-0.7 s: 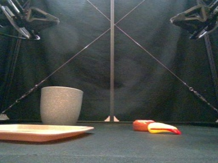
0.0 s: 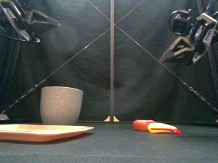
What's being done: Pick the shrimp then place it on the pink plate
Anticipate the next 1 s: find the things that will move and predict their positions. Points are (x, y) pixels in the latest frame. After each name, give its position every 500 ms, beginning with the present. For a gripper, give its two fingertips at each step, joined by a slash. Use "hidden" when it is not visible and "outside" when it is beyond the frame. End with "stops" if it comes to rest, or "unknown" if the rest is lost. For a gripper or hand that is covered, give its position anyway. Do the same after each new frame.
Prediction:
right gripper: (160, 60)/(161, 62) (158, 94)/(158, 104) (160, 116)/(159, 121)

